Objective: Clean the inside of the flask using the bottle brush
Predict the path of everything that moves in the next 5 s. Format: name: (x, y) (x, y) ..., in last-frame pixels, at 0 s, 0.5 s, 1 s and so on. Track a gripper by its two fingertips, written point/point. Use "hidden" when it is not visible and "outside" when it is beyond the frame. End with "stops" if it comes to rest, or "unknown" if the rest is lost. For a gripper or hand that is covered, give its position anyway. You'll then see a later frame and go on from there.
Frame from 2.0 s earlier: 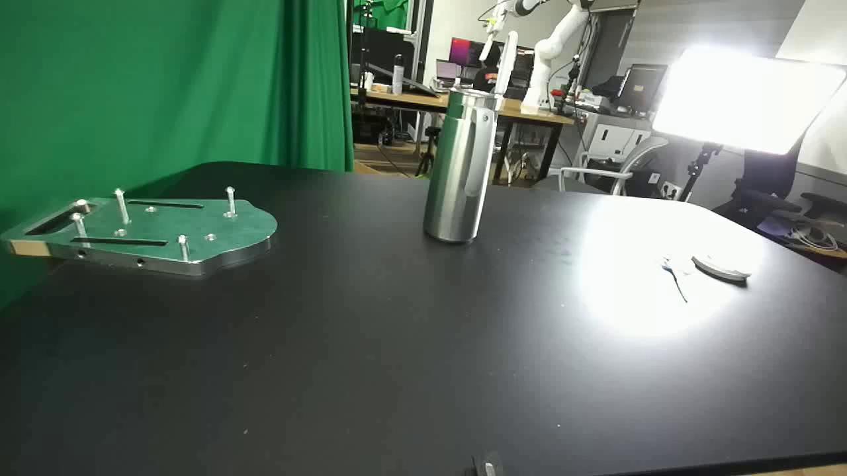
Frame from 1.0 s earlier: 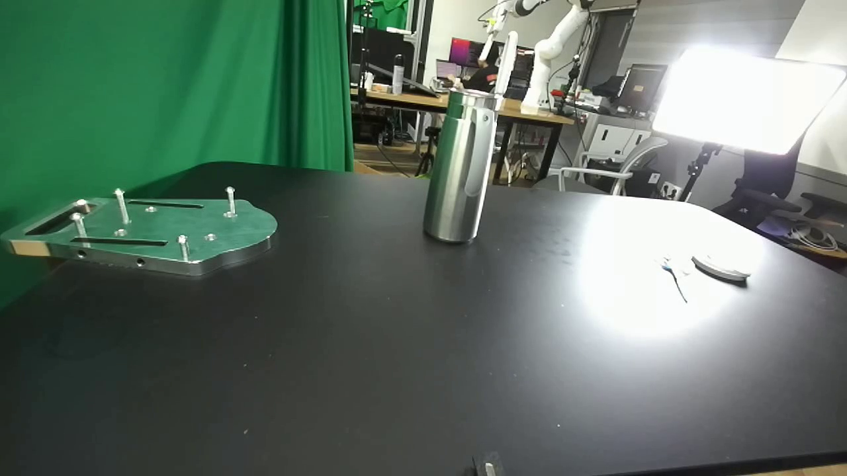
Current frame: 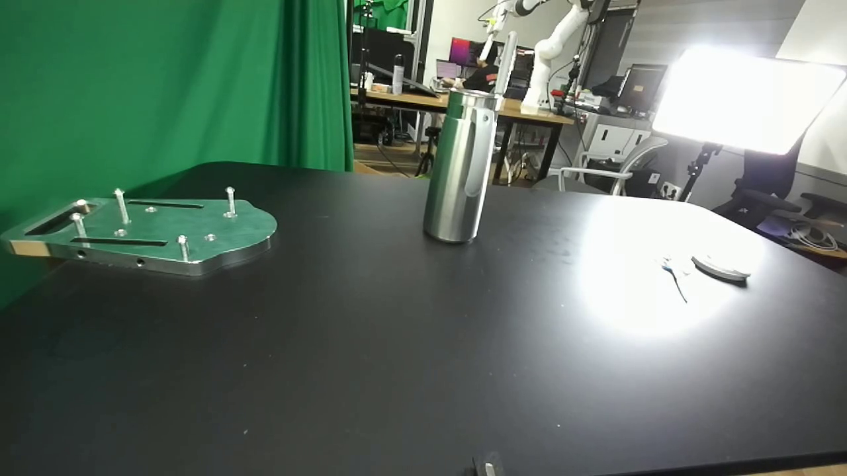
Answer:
white bottle brush: (478, 134) (478, 134) (478, 134) (480, 134) (480, 117) (478, 88) (475, 63) (482, 75) (482, 89) (477, 98) (471, 106)
black robot gripper: (521, 4)/(586, 29) (509, 30)/(570, 54) (502, 48)/(548, 66) (509, 55)/(530, 63) (513, 36)/(526, 41) outside outside outside outside outside (502, 13)/(516, 17)

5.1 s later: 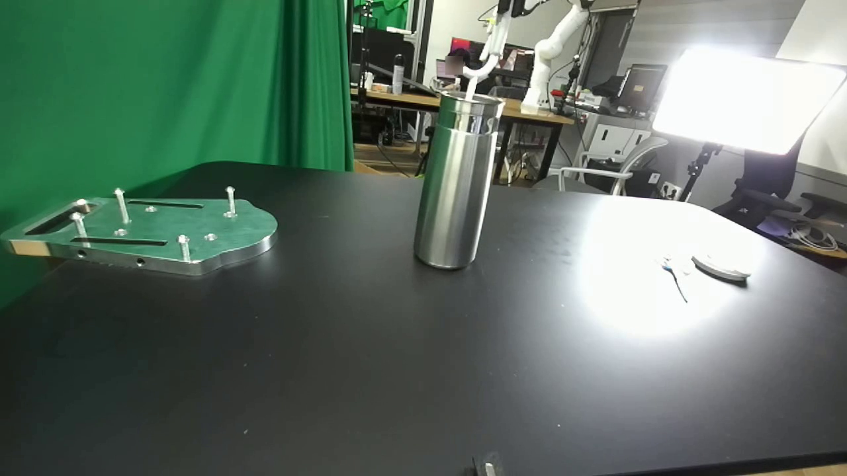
stainless steel flask: (458, 181) (444, 179) (430, 178) (419, 176) (437, 180) (431, 182) (415, 182) (395, 182) (391, 177) stops
white bottle brush: (470, 108) (461, 103) (453, 98) (446, 94) (456, 119) (446, 147) (435, 142) (419, 111) (404, 90) (399, 75) (404, 77)
black robot gripper: (502, 13)/(516, 17) outside outside outside (490, 14)/(506, 18) (482, 49)/(496, 54) (469, 47)/(484, 51) (455, 3)/(472, 6) outside outside outside

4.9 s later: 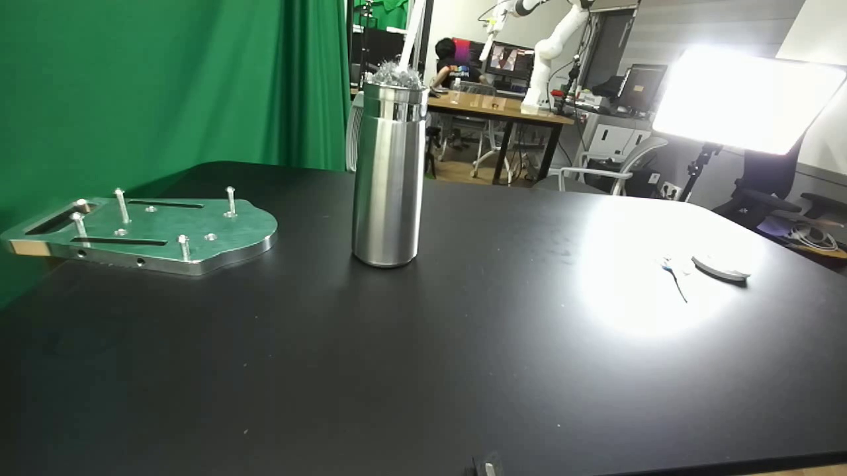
stainless steel flask: (389, 175) (392, 175) (393, 175) (395, 175) (397, 182) (399, 187) (401, 187) (402, 185) (407, 185) (416, 186) (423, 189)
white bottle brush: (402, 73) (409, 89) (407, 95) (406, 100) (404, 127) (407, 142) (412, 126) (416, 99) (421, 97) (427, 119) (429, 129)
black robot gripper: outside outside outside outside (425, 17)/(442, 20) (426, 30)/(443, 33) outside outside outside (455, 1)/(472, 4) (454, 7)/(471, 9)

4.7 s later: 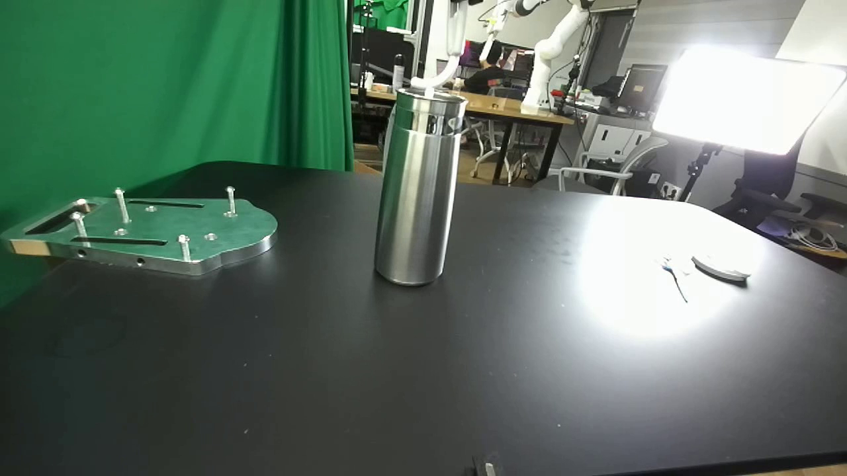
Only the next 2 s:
stainless steel flask: (420, 186) (425, 191) (421, 191) (402, 187) (388, 184)
white bottle brush: (429, 126) (430, 131) (425, 130) (411, 117) (401, 107)

